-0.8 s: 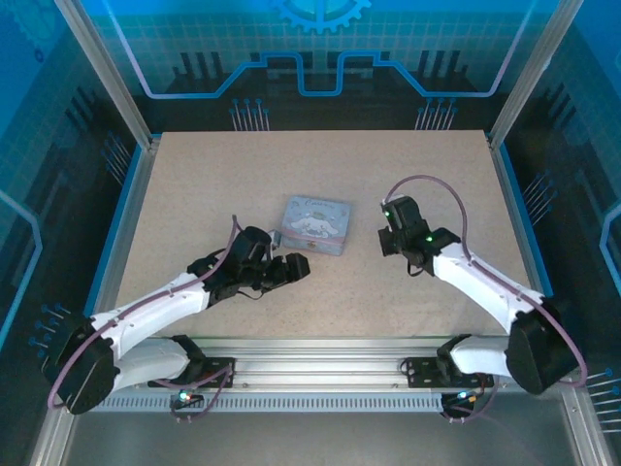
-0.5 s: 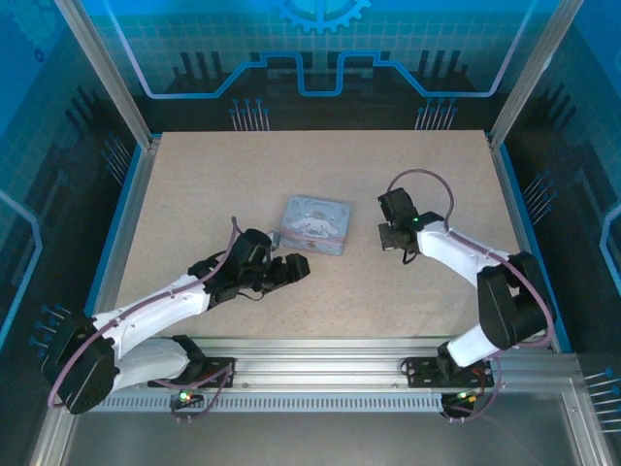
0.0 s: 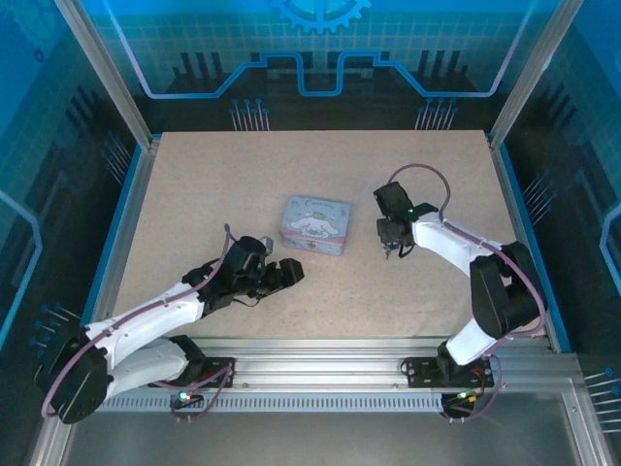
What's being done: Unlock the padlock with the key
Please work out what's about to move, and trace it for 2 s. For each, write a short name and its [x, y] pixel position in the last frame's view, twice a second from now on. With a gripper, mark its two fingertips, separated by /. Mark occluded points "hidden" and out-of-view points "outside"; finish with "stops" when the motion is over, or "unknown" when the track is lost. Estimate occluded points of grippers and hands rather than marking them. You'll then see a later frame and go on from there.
robot's left gripper: [281, 283]/[302, 273] [259, 269]/[287, 256] [198, 223]/[233, 216] stops
robot's right gripper: [391, 233]/[401, 232] [390, 221]/[427, 221] [407, 224]/[443, 224] [409, 221]/[444, 220] [403, 219]/[436, 215]

